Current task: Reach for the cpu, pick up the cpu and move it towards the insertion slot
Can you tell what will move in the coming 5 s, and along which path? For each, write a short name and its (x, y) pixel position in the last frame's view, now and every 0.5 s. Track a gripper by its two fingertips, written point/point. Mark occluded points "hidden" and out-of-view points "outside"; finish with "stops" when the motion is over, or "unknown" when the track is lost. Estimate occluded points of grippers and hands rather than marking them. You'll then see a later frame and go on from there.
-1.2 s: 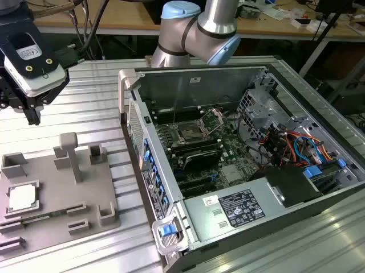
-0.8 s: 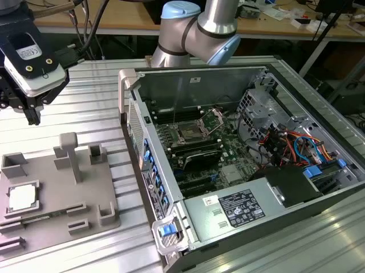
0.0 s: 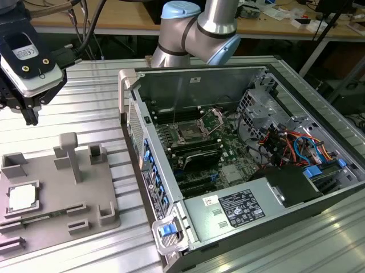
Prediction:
gripper: (34, 122)/(34, 122) (34, 122)/(34, 122) (34, 122)/(33, 122) (29, 123)/(29, 123) (20, 124)/(19, 124) (14, 125)/(13, 125) (14, 125)/(13, 125) (14, 125)/(13, 125) (14, 125)/(13, 125) (10, 131)/(10, 131) outside

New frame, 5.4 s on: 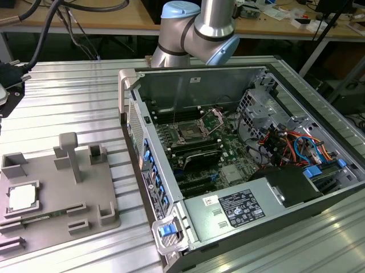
gripper: outside (0, 135)/outside (6, 134)/outside (8, 135)/outside (8, 140)/outside (7, 144)/outside (11, 145)/outside stops

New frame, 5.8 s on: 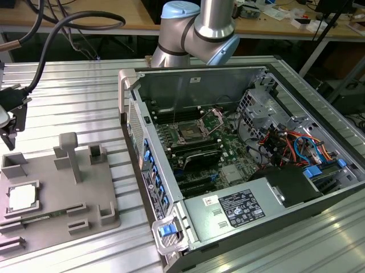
gripper: (13, 147)/outside (13, 147)/outside (13, 148)/outside (13, 148)/outside (14, 149)/outside (14, 150)/outside (15, 150)/outside (15, 151)/outside (16, 152)/outside stops

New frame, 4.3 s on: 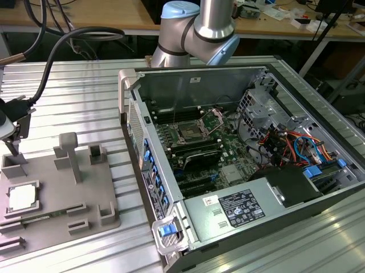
gripper: (16, 153)/outside (17, 154)/outside (18, 155)/outside (18, 156)/outside (19, 157)/outside (19, 157)/outside (19, 157)/outside (20, 158)/outside (20, 159)/outside (22, 162)/outside (23, 164)/outside

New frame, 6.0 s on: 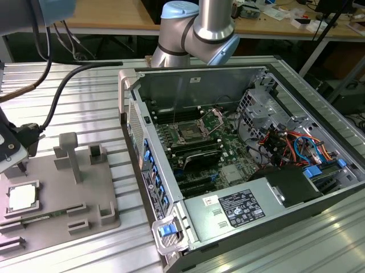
gripper: (25, 169)/outside (25, 172)/outside (27, 176)/outside (29, 178)/outside (29, 178)/outside (29, 178)/outside (29, 178)/outside (30, 179)/outside (30, 179)/outside (33, 184)/outside (38, 188)/(3, 196)

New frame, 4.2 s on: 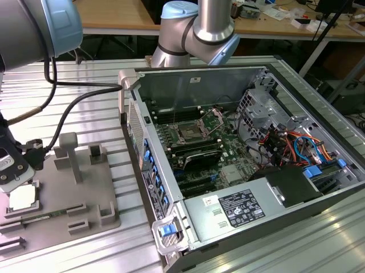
gripper: (31, 181)/outside (37, 185)/(2, 193) (39, 189)/(4, 197) (40, 190)/(5, 198) (40, 190)/(5, 198) (44, 194)/(7, 203) (42, 195)/(10, 203) (40, 196)/(13, 202) stops

